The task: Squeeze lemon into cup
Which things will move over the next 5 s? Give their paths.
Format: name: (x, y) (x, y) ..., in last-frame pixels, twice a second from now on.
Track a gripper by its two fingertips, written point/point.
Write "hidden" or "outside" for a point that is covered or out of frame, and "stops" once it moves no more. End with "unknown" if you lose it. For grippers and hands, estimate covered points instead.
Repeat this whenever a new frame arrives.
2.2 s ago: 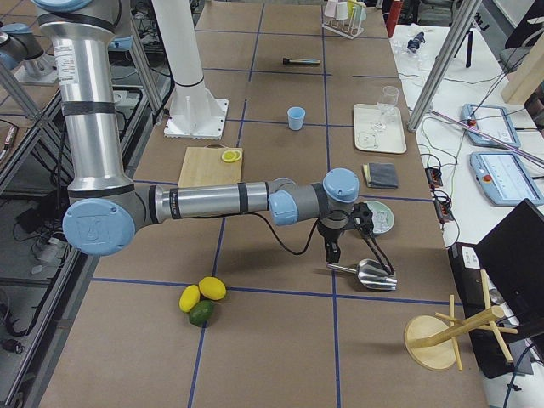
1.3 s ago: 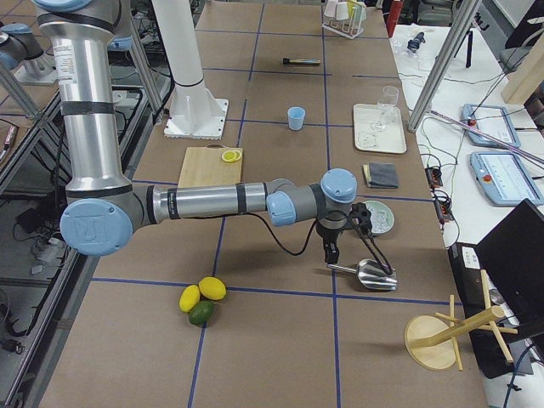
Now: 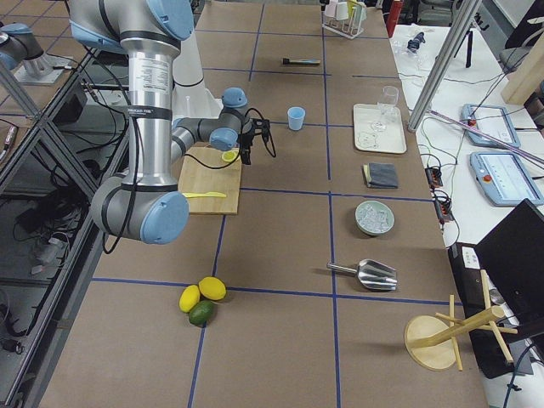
yellow lemon slice: (231, 155) (231, 155) (231, 155) (231, 155) (231, 155) (231, 155) (231, 155) (245, 140) (261, 121) (279, 112) (297, 104)
left gripper: (246, 165)/(246, 160) (239, 165)/(238, 160) (232, 165)/(231, 160) (224, 166)/(223, 161) (226, 164)/(225, 159) (229, 162)/(227, 158) (232, 159)/(229, 157) (245, 145)/(242, 142) (260, 129)/(256, 126) (277, 119)/(274, 116) (295, 111)/(292, 108)

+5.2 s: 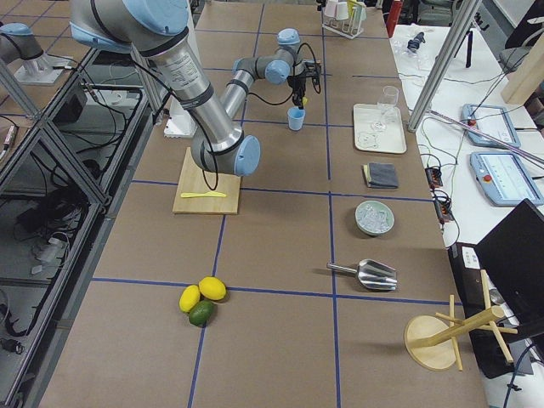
metal muddler with black tip: (301, 61) (301, 61) (301, 61) (301, 61) (301, 61) (301, 61) (307, 60) (314, 59) (320, 58) (320, 63) (318, 69)
left gripper: (302, 108)/(298, 105) (300, 113)/(297, 111) (297, 113)/(294, 111) (298, 126)/(296, 123) (301, 138)/(299, 135) (303, 147)/(302, 145) (305, 147)/(303, 145) (306, 147)/(304, 144) (308, 146)/(306, 144) (310, 151)/(308, 149) (312, 157)/(310, 154)
right gripper: (319, 11)/(319, 8) (319, 11)/(319, 8) (319, 11)/(319, 8) (318, 28)/(318, 24) (314, 46)/(314, 42) (308, 62)/(308, 58) (312, 62)/(312, 58) (316, 62)/(316, 58) (321, 61)/(321, 57) (320, 64)/(319, 60) (318, 68)/(317, 64)

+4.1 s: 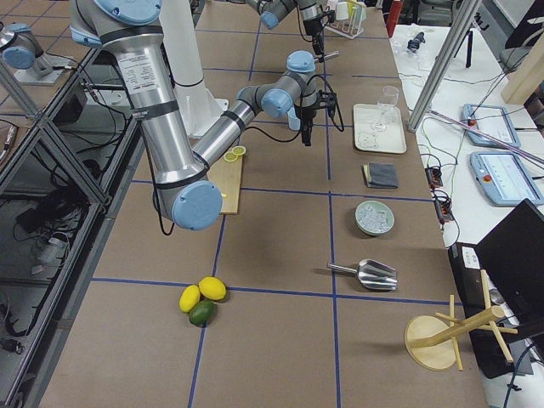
metal muddler with black tip: (321, 58) (320, 64) (318, 69) (316, 75) hidden hidden hidden hidden hidden hidden (309, 60)
left gripper: (308, 146)/(306, 144) (310, 152)/(308, 149) (312, 158)/(310, 155) (314, 164)/(313, 161) stops
right gripper: (321, 61)/(321, 57) (319, 65)/(319, 61) (317, 68)/(317, 65) (316, 72)/(315, 69) (309, 79)/(309, 76) (303, 87)/(302, 83) (299, 90)/(298, 87) (296, 92)/(296, 89) (295, 91)/(294, 88) (302, 77)/(301, 73) (310, 62)/(309, 58)

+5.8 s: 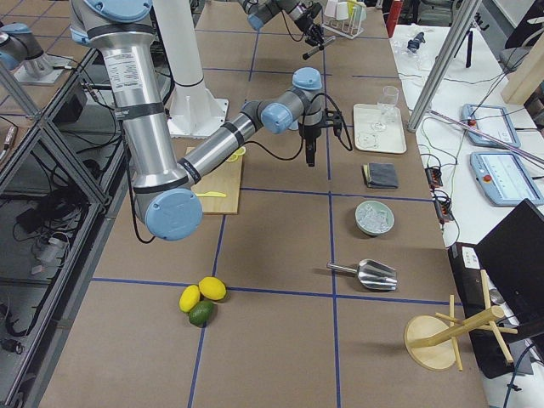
metal muddler with black tip: (319, 48) (312, 51) (305, 54) (301, 57) stops
left gripper: (311, 167)/(309, 164) (311, 169)/(309, 166) (311, 171)/(309, 168) (311, 172)/(309, 169) (311, 171)/(309, 169) (312, 174)/(311, 171) (321, 188)/(321, 184) (331, 211)/(331, 208) (340, 243)/(340, 239) (343, 258)/(343, 254) (342, 260)/(342, 256)
right gripper: (322, 48)/(321, 45) (315, 52)/(315, 49) (309, 57)/(308, 52) (305, 59)/(305, 55) (305, 61)/(305, 57) (307, 58)/(307, 54) (314, 40)/(314, 35) outside outside outside outside

